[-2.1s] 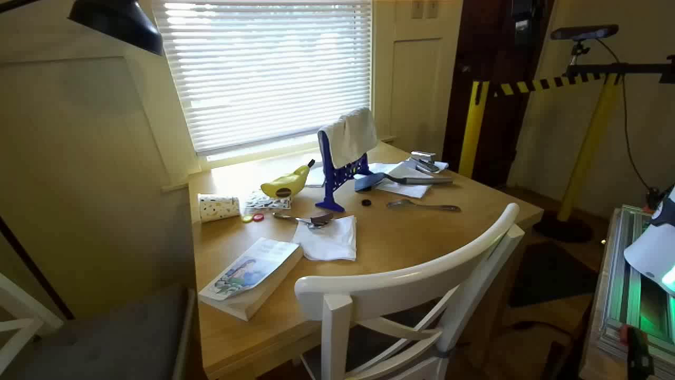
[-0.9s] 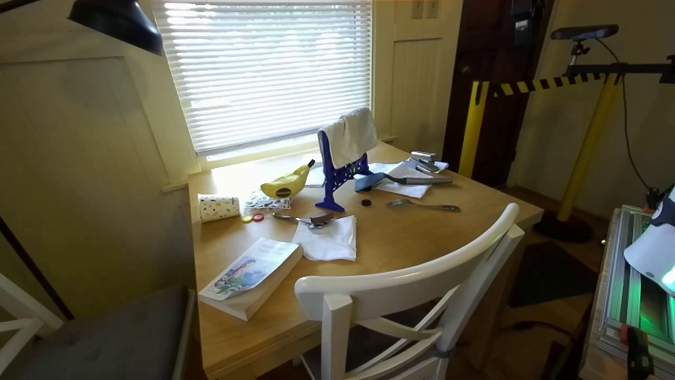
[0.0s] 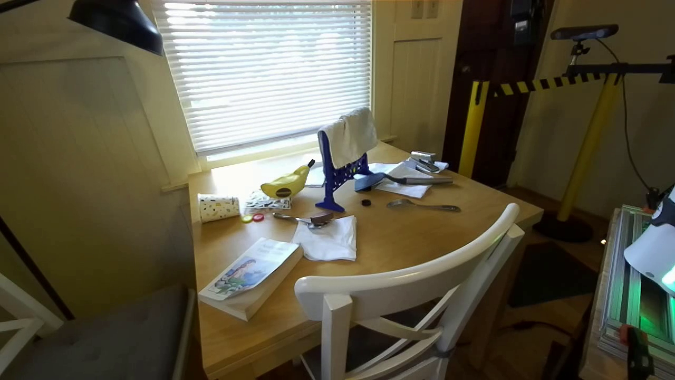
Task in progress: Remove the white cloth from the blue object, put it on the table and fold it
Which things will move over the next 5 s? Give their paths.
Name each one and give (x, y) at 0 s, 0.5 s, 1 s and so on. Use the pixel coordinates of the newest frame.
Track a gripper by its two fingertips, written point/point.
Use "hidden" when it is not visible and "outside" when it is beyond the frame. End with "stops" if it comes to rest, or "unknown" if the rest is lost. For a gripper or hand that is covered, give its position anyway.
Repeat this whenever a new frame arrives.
gripper: (532, 42)/(520, 45) (494, 54)/(480, 51) (445, 69)/(431, 61) (439, 74)/(425, 66) (436, 73)/(422, 64) (428, 78)/(420, 61) (399, 78)/(393, 63) (394, 80)/(389, 66) (379, 91)/(377, 78) (369, 97)/(366, 87) (369, 104)/(364, 96)

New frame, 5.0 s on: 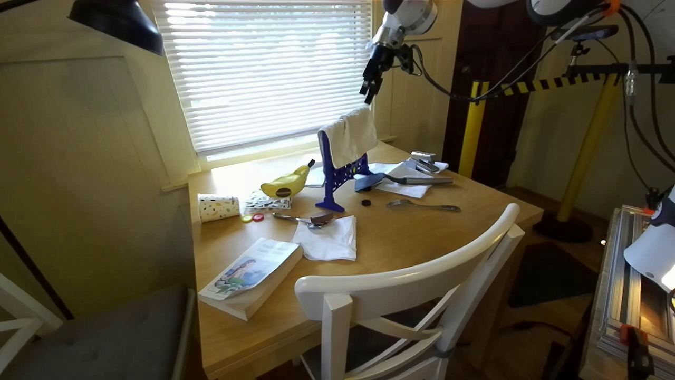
gripper: (369, 104)/(364, 96) (378, 106)/(368, 96) (378, 114)/(368, 102) (373, 112)/(364, 100) (369, 108)/(360, 96) (369, 114)/(359, 102) (366, 111)/(360, 102) (363, 108)/(360, 105) (362, 110)/(355, 103) (359, 111)/(355, 108) (361, 113)/(357, 109)

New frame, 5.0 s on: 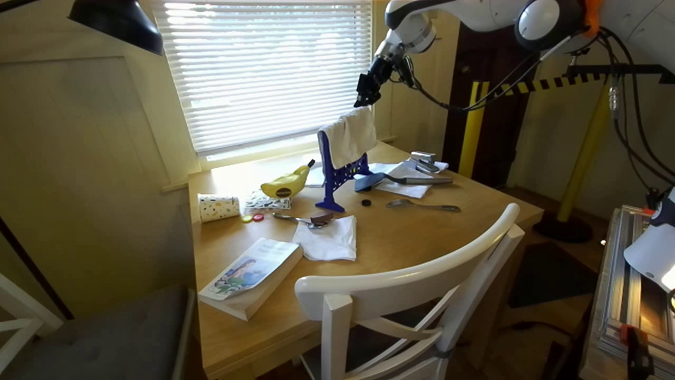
white cloth: (350, 136) (350, 136) (350, 136) (350, 136) (350, 136) (352, 133) (358, 116) (389, 90) (418, 94) (414, 115) (420, 120)
gripper: (361, 113)/(357, 109) (363, 113)/(359, 109) (363, 110)/(359, 106) (365, 111)/(363, 107) (364, 110)/(364, 109) (365, 103)/(365, 103) (368, 70)/(368, 69) (399, 23)/(399, 21) (426, 38)/(427, 37) (425, 59)/(425, 58) (425, 60)/(426, 59)

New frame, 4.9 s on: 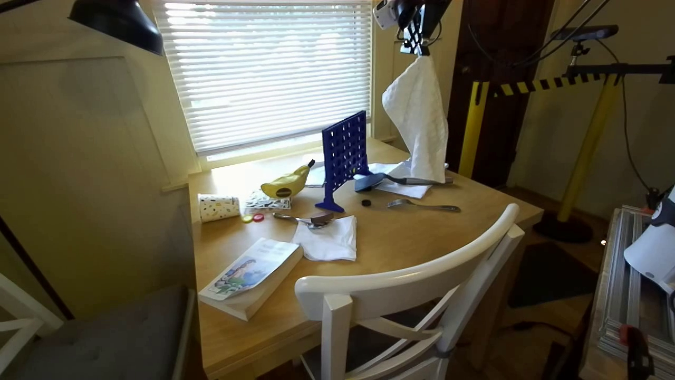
white cloth: (420, 118) (422, 132) (450, 141) (487, 157) (524, 173) (503, 204) (460, 206) (412, 205) (395, 208) (394, 213) (393, 213)
gripper: (425, 59)/(426, 58) (433, 73)/(433, 72) (467, 80)/(468, 78) (523, 83)/(525, 82) (542, 108)/(543, 107) (508, 145)/(509, 144) (447, 154)/(448, 153) (396, 146)/(396, 146) (381, 152)/(382, 152) (375, 150)/(383, 154) (415, 161)/(436, 159)

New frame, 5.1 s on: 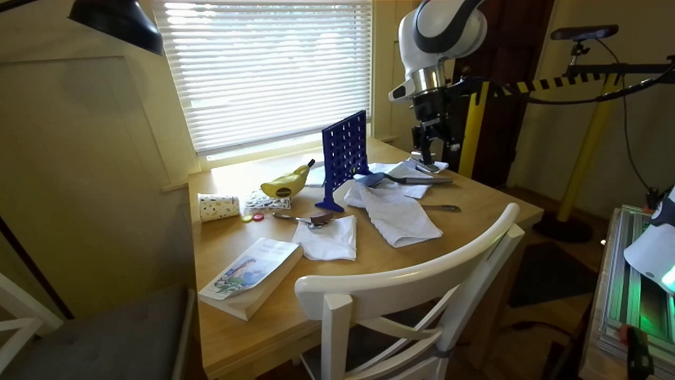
gripper: (428, 164)/(452, 161) (435, 165)/(459, 163) (432, 179)/(456, 189) (433, 182)/(452, 201) (433, 188)/(452, 209) (428, 185)/(444, 208) (428, 192)/(444, 217) (421, 208)/(438, 233) (415, 224)/(428, 242) (413, 234)/(421, 246) (416, 240)/(417, 242)

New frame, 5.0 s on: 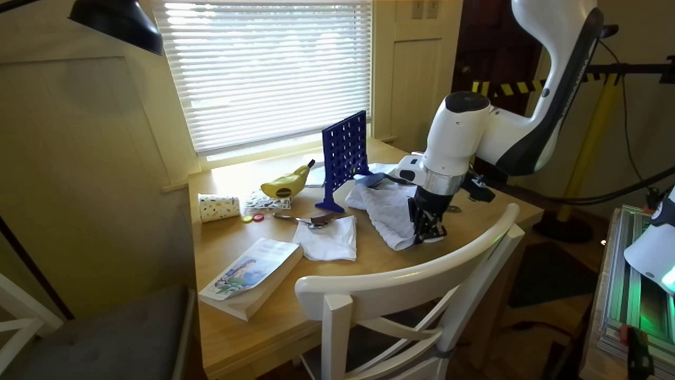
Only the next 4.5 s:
white cloth: (393, 213) (406, 225) (402, 219) (391, 206) (387, 190) (389, 185) (391, 187) (390, 194) (385, 198) (381, 199)
gripper: (416, 240)/(417, 242) (441, 256)/(443, 258) (437, 236)/(438, 237) (400, 196)/(401, 198) (393, 167)/(394, 168) (397, 162)/(398, 163) (406, 162)/(406, 163) (407, 183)/(407, 184) (394, 182)/(394, 184) (390, 184)/(388, 193)

